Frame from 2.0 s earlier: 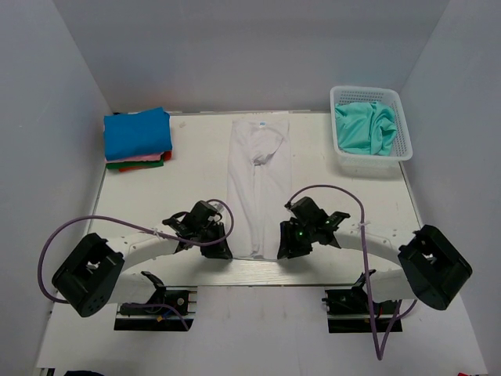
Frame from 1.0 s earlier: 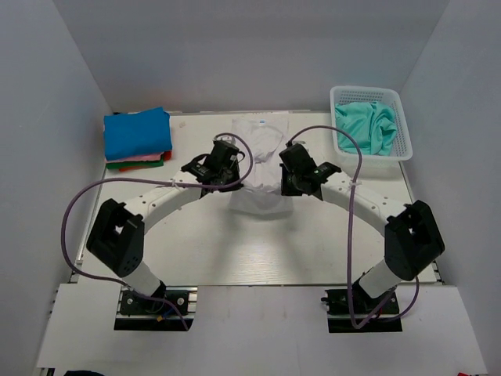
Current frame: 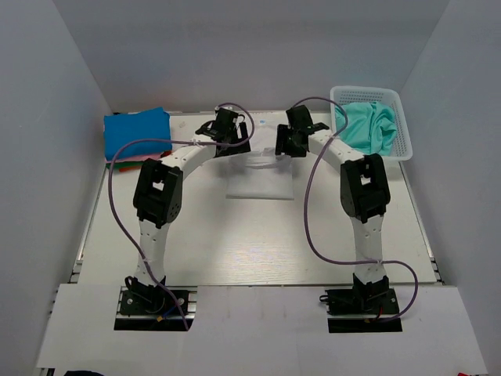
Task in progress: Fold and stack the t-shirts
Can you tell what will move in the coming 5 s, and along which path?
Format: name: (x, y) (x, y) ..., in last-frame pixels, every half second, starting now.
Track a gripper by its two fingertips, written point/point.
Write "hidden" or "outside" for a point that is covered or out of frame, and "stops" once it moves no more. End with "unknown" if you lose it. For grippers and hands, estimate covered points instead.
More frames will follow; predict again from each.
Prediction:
white t-shirt: (261, 160) (261, 160) (259, 158) (257, 152) (257, 152) (257, 152) (255, 146) stops
robot's left gripper: (224, 153)/(245, 150) (206, 173)/(228, 167) (202, 202)/(224, 196) (199, 202)/(222, 196) (202, 200)/(225, 195) (203, 206)/(225, 201) (199, 206)/(221, 201) (196, 204)/(219, 198) (210, 179)/(232, 174) (218, 178)/(232, 176) (226, 175)/(226, 175)
robot's right gripper: (277, 153)/(292, 155) (263, 168)/(283, 168) (247, 171)/(266, 170) (242, 128)/(260, 130) (250, 142)/(269, 136) (237, 165)/(255, 158) (234, 144)/(253, 140) (253, 121)/(273, 119) (275, 154)/(297, 158) (272, 178)/(290, 182) (277, 180)/(279, 180)

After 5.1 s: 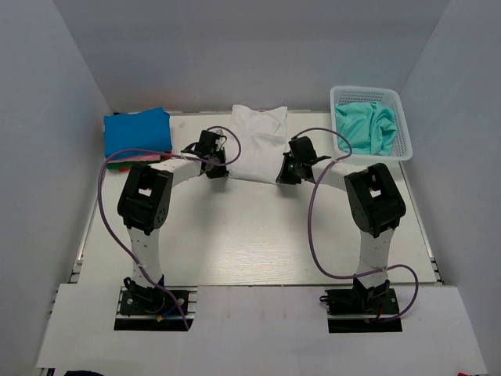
white t-shirt: (258, 145) (251, 166) (248, 190) (246, 191) (244, 184) (243, 180) (243, 180) (243, 180) (245, 179) (245, 179) (241, 176)
robot's left gripper: (227, 175)/(227, 175) (220, 199)/(220, 199) (217, 205)/(217, 205) (211, 179)/(211, 179) (214, 164)/(214, 164) (201, 155)/(223, 149) (213, 166)/(235, 160) (216, 181)/(237, 175) (208, 168)/(230, 162) (209, 185)/(227, 180) (221, 178)/(221, 178)
robot's right gripper: (278, 180)/(278, 180) (283, 196)/(283, 196) (288, 202)/(288, 202) (280, 172)/(280, 172) (277, 160)/(277, 160) (265, 144)/(282, 147) (257, 156)/(272, 159) (255, 175)/(269, 180) (263, 167)/(279, 170) (270, 169)/(287, 170) (282, 171)/(300, 174)

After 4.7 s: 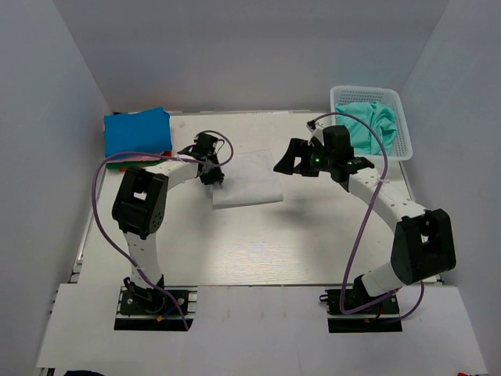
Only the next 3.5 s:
white t-shirt: (245, 179) (237, 174) (200, 149) (173, 119) (161, 113) (154, 117) (150, 120) (147, 123)
robot's left gripper: (217, 182)/(222, 181) (212, 165)/(212, 165) (185, 121)/(185, 121) (153, 94)/(153, 94) (137, 91)/(137, 91) (117, 105)/(117, 105) (97, 116)/(120, 116) (110, 121)/(134, 115)
robot's right gripper: (275, 168)/(292, 170) (286, 180)/(305, 183) (292, 185)/(312, 187) (296, 184)/(317, 186) (296, 177)/(318, 179) (293, 175)/(314, 178) (290, 173)/(310, 176) (293, 169)/(314, 172)

